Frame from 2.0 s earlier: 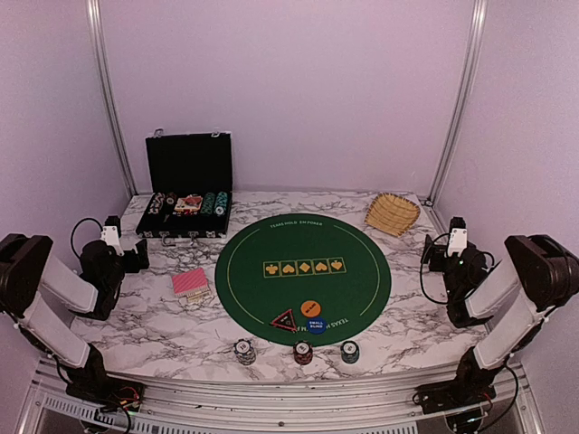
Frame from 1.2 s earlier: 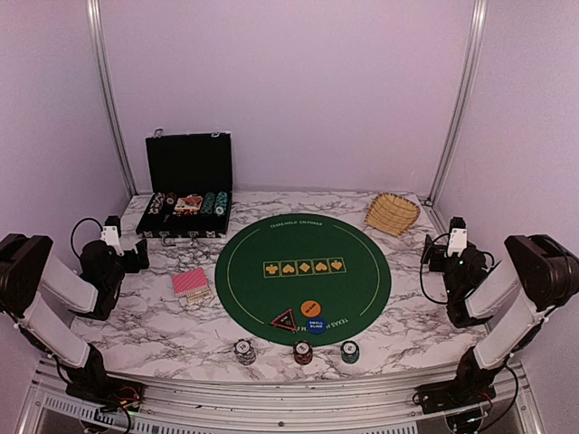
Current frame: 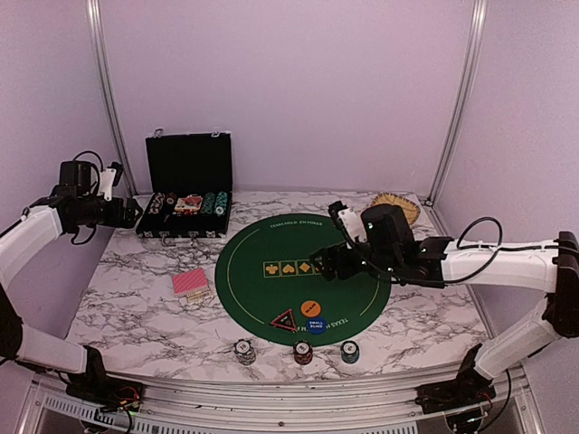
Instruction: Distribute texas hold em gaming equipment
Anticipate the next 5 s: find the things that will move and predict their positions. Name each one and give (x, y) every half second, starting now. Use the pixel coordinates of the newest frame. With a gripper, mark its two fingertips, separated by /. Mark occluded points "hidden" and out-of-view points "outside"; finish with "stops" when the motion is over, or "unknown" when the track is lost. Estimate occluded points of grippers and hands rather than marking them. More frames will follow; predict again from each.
red and black triangular marker: (284, 321) (284, 321) (284, 321) (284, 321) (281, 319) (265, 308) (248, 293) (237, 281) stops
robot's left gripper: (113, 208)/(142, 212) (114, 222)/(142, 227) (117, 223)/(144, 228) (116, 216)/(143, 221) (117, 216)/(143, 221) (117, 212)/(143, 216) stops
robot's right gripper: (311, 258)/(337, 248) (287, 321)/(305, 306) (281, 331)/(296, 318) (281, 332)/(295, 319) (282, 333)/(293, 322) (272, 319)/(280, 312) (246, 300)/(253, 294) (239, 291)/(256, 280) (282, 301)/(308, 287) (297, 314)/(320, 303) (303, 314)/(320, 307)

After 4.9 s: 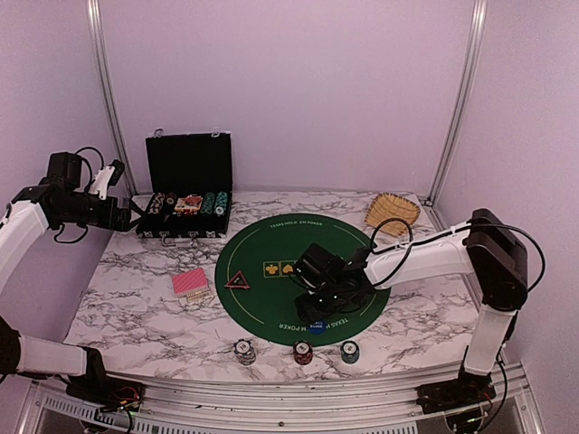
orange big blind button: hidden (310, 308) (310, 308) hidden hidden hidden hidden hidden (303, 236) stops
robot's right gripper: (300, 316)/(321, 306) (307, 303)/(321, 298) (303, 298)/(326, 289) (305, 316)/(326, 308) (304, 307)/(319, 302) (303, 281)/(316, 277) (303, 250)/(316, 247) (301, 241)/(316, 238) (299, 277)/(323, 266) (300, 320)/(321, 304) (306, 330)/(325, 314)

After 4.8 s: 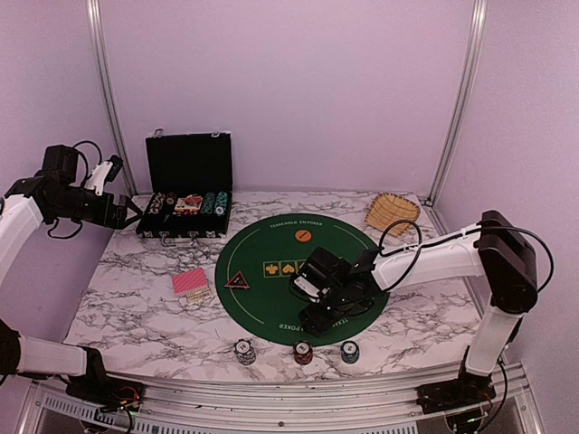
blue small blind button: hidden hidden hidden (329, 313) hidden (347, 321) (350, 322) stops
robot's right gripper: (305, 329)/(324, 313) (318, 327)/(333, 315) (343, 321)/(359, 311) (315, 307)/(333, 295) (317, 312)/(331, 302) (325, 314)/(336, 306) (340, 319)/(352, 310) (292, 304)/(319, 282) (240, 348)/(264, 317) (235, 355)/(256, 324) (233, 358)/(248, 333)

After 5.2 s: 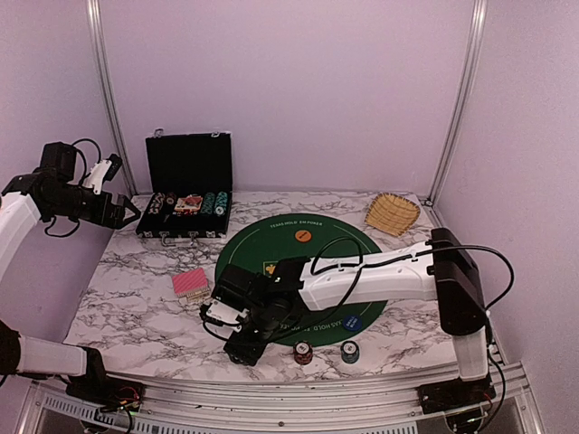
black and white poker chips: hidden hidden hidden (263, 277) hidden hidden hidden hidden (325, 237) stops
robot's right gripper: (234, 362)/(247, 339) (238, 357)/(245, 344) (236, 348)/(244, 335) (263, 275)/(274, 266) (308, 231)/(319, 226) (320, 240)/(331, 236) (320, 240)/(331, 236) (317, 232)/(333, 227) (259, 267)/(283, 247) (232, 351)/(252, 320) (234, 360)/(251, 334)

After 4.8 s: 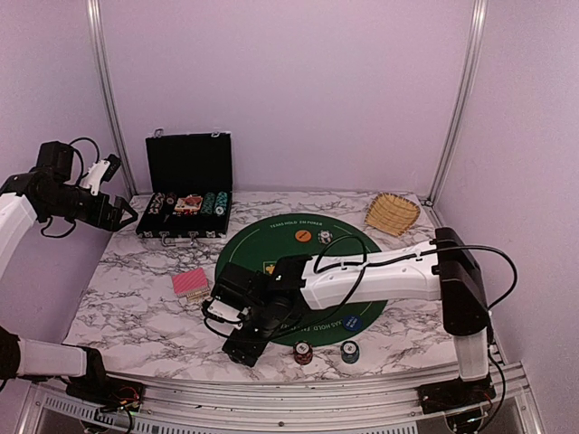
robot's right gripper: (234, 360)/(252, 332) (236, 360)/(249, 338) (236, 359)/(247, 340) (236, 360)/(245, 343) (236, 361)/(246, 344) (237, 361)/(246, 344) (241, 361)/(248, 347) (241, 360)/(248, 346) (239, 332)/(248, 319) (246, 300)/(255, 291) (241, 307)/(252, 296)

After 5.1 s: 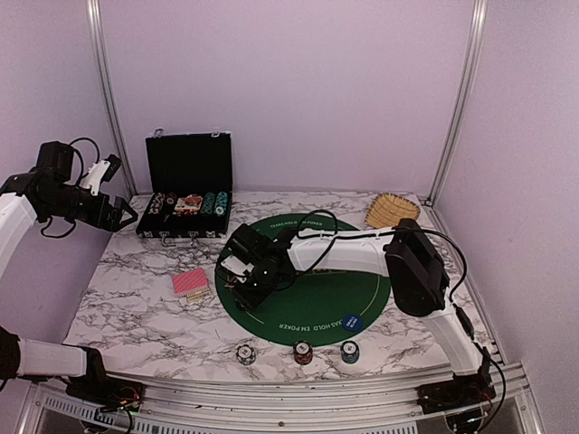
robot's right gripper: (240, 307)/(252, 295) (238, 300)/(255, 283) (236, 353)/(253, 325) (236, 362)/(252, 335) (237, 365)/(250, 342) (240, 363)/(247, 351) (240, 365)/(248, 349) (241, 362)/(248, 350) (240, 347)/(248, 334) (302, 324)/(312, 313) (327, 314)/(338, 306)

